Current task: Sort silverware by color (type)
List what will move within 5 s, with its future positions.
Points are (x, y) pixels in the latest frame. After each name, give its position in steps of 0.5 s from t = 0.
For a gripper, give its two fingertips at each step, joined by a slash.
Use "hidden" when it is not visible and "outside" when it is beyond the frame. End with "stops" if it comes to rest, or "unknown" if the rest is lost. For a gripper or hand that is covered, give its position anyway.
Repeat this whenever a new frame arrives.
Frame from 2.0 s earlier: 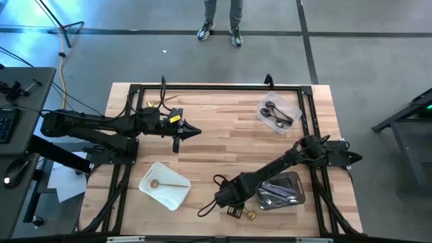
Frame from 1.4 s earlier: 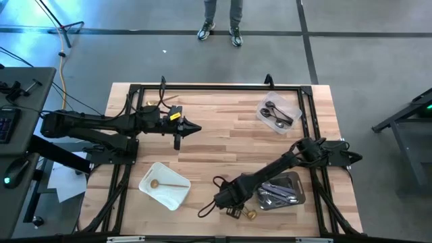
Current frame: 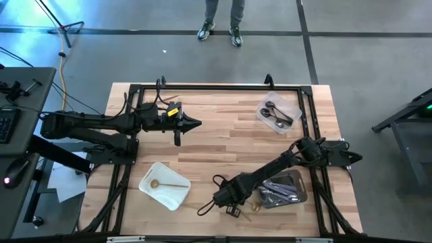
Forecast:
gold spoon: (243, 199) (240, 196) (235, 195) (229, 192) (239, 171) (236, 152) (232, 143) (228, 136) (225, 129) stops
robot's left gripper: (202, 123)/(202, 123) (202, 123)/(202, 123) (201, 125)/(201, 125) (192, 118)/(192, 118) (189, 116)/(189, 116) (193, 107)/(193, 107) (200, 114)/(200, 114) stops
robot's right gripper: (240, 198)/(240, 198) (238, 195)/(238, 195) (236, 195)/(236, 195) (225, 191)/(225, 191) (238, 176)/(238, 176) (235, 150)/(235, 150) (224, 126)/(224, 126) stops

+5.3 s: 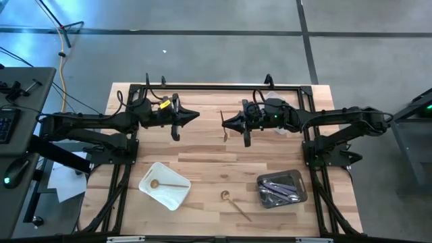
gold spoon: (224, 128) (224, 128) (224, 128) (224, 128) (225, 126) (217, 127) (207, 128) (201, 128) (200, 128) (194, 140) (184, 160)
robot's left gripper: (200, 114)/(200, 114) (210, 116)/(211, 121) (222, 114)/(222, 123) (227, 113)/(227, 121) (227, 116)/(227, 117) (225, 116)/(225, 116) (211, 121)/(211, 121) (201, 119)/(201, 119) (201, 118)/(201, 119) (201, 119)/(201, 120) (199, 130)/(199, 130)
robot's right gripper: (223, 124)/(223, 124) (223, 123)/(223, 123) (223, 123)/(223, 123) (223, 123)/(223, 123) (223, 123)/(223, 123) (225, 118)/(225, 114) (240, 115)/(242, 108) (235, 118)/(235, 111) (235, 117)/(235, 117) stops

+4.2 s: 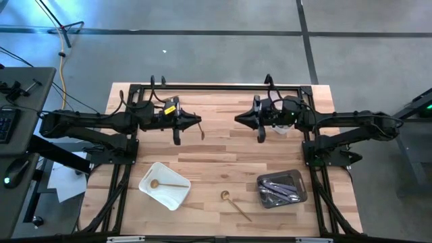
gold spoon: (200, 128) (190, 148) (180, 169) (171, 185) (171, 188) (170, 188) (168, 190) stops
robot's left gripper: (201, 119)/(201, 119) (201, 119)/(201, 120) (189, 146)/(188, 146) (177, 186)/(177, 186) (175, 190)/(175, 191) (179, 191)/(179, 191) (179, 188)/(179, 190) (177, 188)/(176, 194) (182, 165)/(181, 171) (207, 114)/(206, 119) (207, 126)/(207, 127)

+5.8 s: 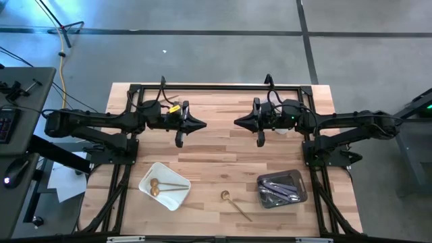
gold spoon: (160, 101) (160, 101) (160, 101) (160, 101) (160, 101) (160, 101) (160, 101) (160, 102) (162, 104) (168, 107) (194, 117)
robot's left gripper: (207, 125)/(207, 125) (207, 125)/(207, 125) (207, 125)/(207, 125) (203, 112)/(203, 113) (169, 88)/(173, 90) (163, 99)/(167, 102) (158, 100)/(162, 102) (158, 102)/(161, 105) (160, 104)/(160, 104) (162, 109)/(162, 109) (196, 118)/(196, 118)

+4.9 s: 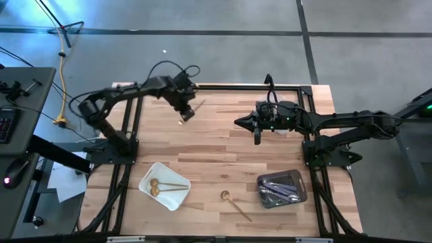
gold spoon: (190, 113) (205, 129) (213, 126) (210, 125) (207, 124) (207, 124) (207, 124) (202, 137) (192, 157) (181, 169) (170, 181)
robot's left gripper: (189, 115)/(189, 115) (206, 136)/(206, 136) (215, 130)/(215, 130) (210, 124)/(210, 124) (210, 125)/(210, 125) (210, 125)/(210, 125) (210, 125)/(210, 125) (210, 126)/(210, 126) (188, 161)/(188, 161) (161, 184)/(161, 184) (163, 187)/(163, 187)

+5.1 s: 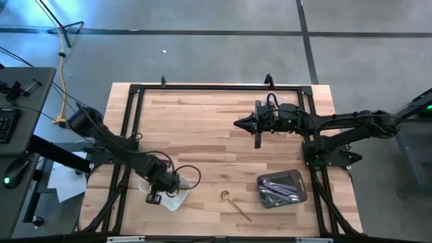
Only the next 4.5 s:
robot's left gripper: (163, 187)/(163, 187) (164, 187)/(164, 187) (164, 185)/(164, 187) (165, 183)/(163, 190) (168, 180)/(166, 187) (187, 114)/(187, 122) (199, 122)/(199, 122) (203, 124)/(203, 124) stops

